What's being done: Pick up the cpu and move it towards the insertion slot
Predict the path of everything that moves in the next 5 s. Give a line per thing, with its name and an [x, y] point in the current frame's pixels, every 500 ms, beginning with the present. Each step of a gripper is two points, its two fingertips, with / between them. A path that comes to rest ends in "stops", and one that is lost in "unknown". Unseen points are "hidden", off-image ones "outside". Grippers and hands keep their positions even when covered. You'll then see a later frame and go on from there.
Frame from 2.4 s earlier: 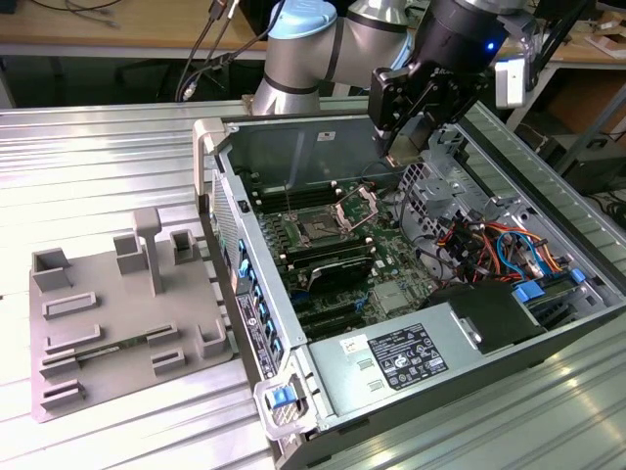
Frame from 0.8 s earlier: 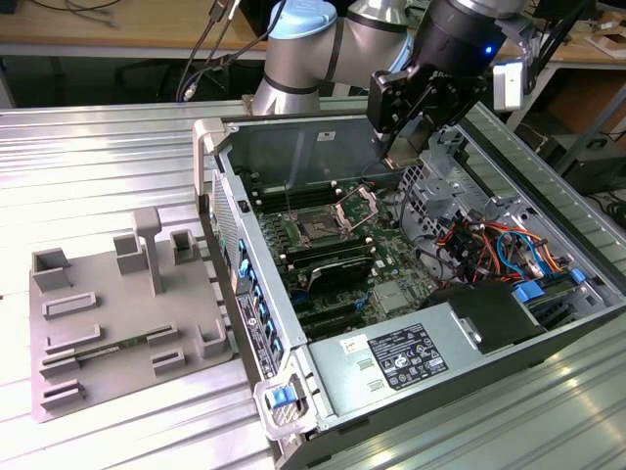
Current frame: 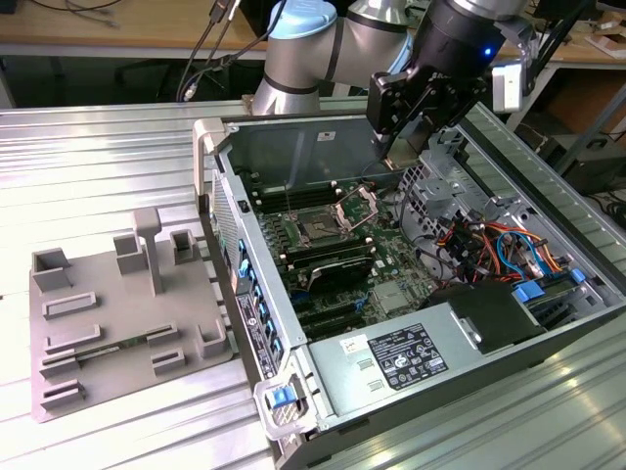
square CPU chip: [401, 154] [400, 157] [399, 159] [398, 161] [397, 164] [397, 165] stops
gripper: [411, 150]/[381, 154] [411, 150]/[381, 154] [409, 155]/[379, 159] [407, 160]/[377, 164] [406, 161]/[377, 165] stops

